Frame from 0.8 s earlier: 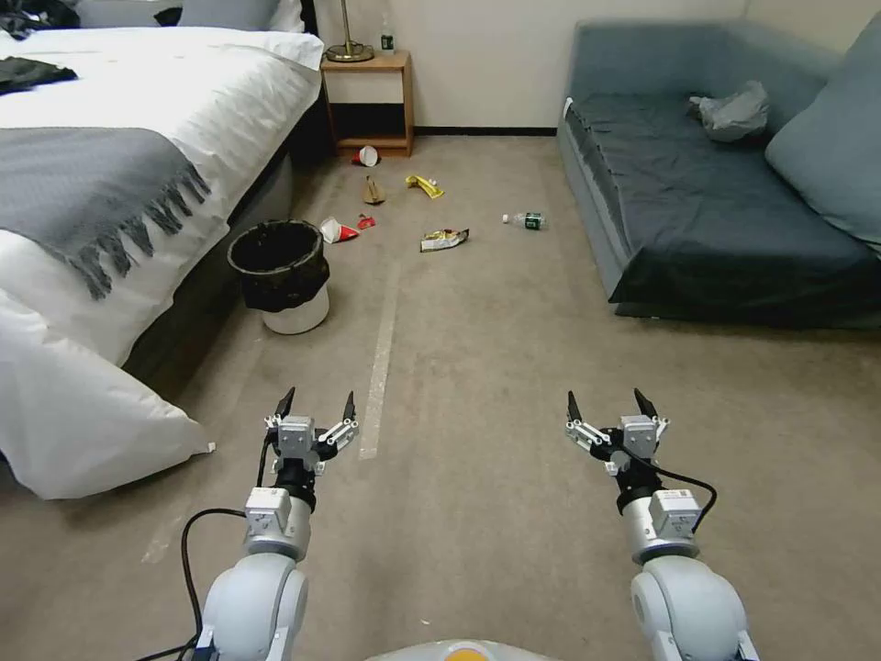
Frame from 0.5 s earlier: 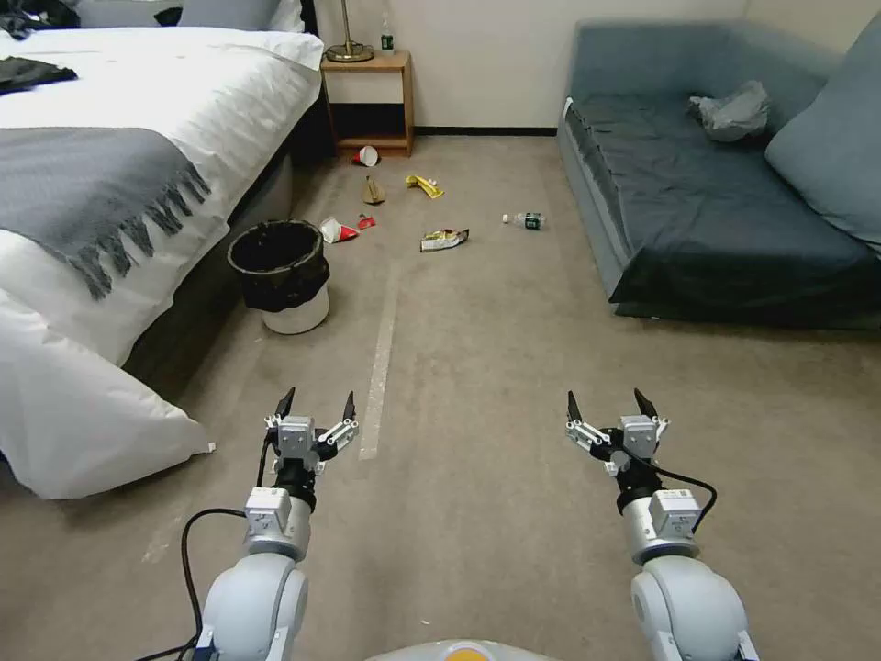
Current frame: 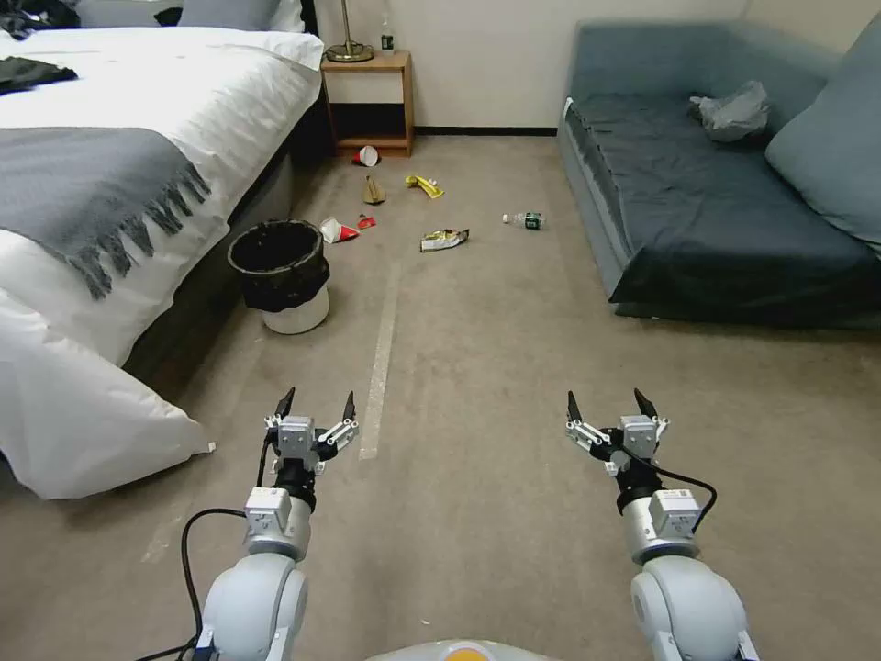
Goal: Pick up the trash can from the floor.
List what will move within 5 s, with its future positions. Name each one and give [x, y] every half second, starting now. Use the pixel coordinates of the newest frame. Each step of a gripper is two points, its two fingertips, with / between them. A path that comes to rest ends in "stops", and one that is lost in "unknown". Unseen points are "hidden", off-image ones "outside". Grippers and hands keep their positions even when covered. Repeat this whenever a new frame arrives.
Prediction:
trash can with black liner: [281, 275] [281, 275] [281, 275] [281, 275] [290, 273] [299, 271] [360, 261] [383, 259] [383, 266] [381, 280] [376, 306]
robot's left gripper: [293, 390]/[352, 393] [293, 390]/[352, 393] [326, 394]/[386, 399] [319, 394]/[380, 398] stops
robot's right gripper: [635, 390]/[570, 392] [635, 390]/[570, 392] [635, 423]/[568, 426] [641, 444]/[571, 448] [641, 434]/[570, 438] [640, 431]/[569, 435] [637, 430]/[568, 433] [637, 426]/[567, 431] [635, 429]/[566, 434] stops

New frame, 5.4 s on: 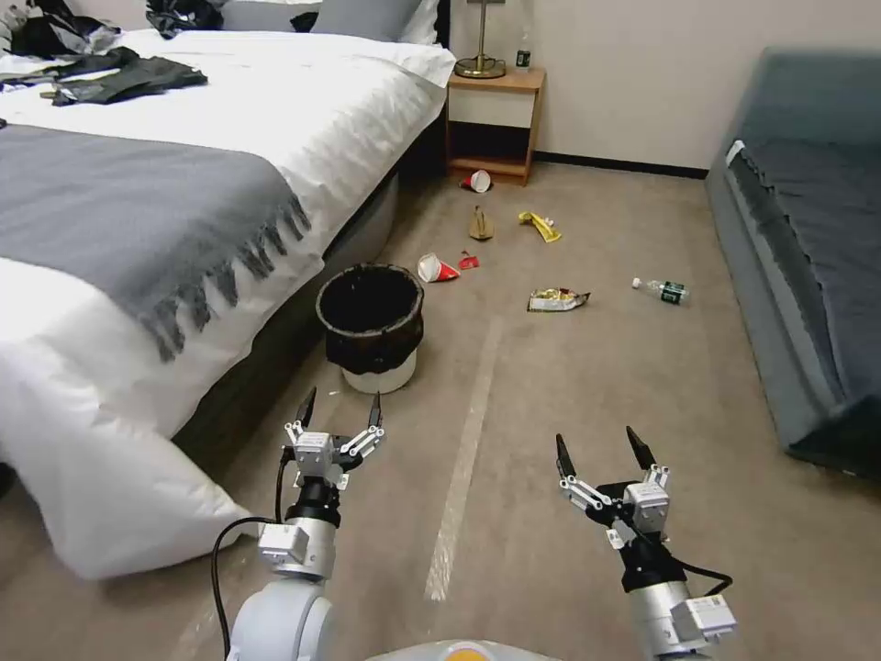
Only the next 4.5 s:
trash can with black liner: [370, 328] [362, 370] [353, 412] [347, 441] [346, 446] [351, 445] [363, 443] [380, 440] [397, 437] [410, 434]
robot's left gripper: [315, 390]/[378, 393] [311, 391]/[374, 392] [310, 391]/[374, 392] [300, 397]/[364, 392] [283, 445]/[339, 414] [285, 490]/[336, 450] [312, 483]/[340, 458] [318, 474]/[319, 473] [319, 444]/[321, 443] [335, 424]/[337, 424]
robot's right gripper: [626, 427]/[559, 435] [624, 427]/[557, 435] [622, 428]/[555, 436] [619, 423]/[551, 434] [612, 423]/[546, 435] [606, 420]/[541, 432] [609, 425]/[544, 438] [609, 423]/[544, 435] [612, 422]/[546, 434] [621, 418]/[555, 427]

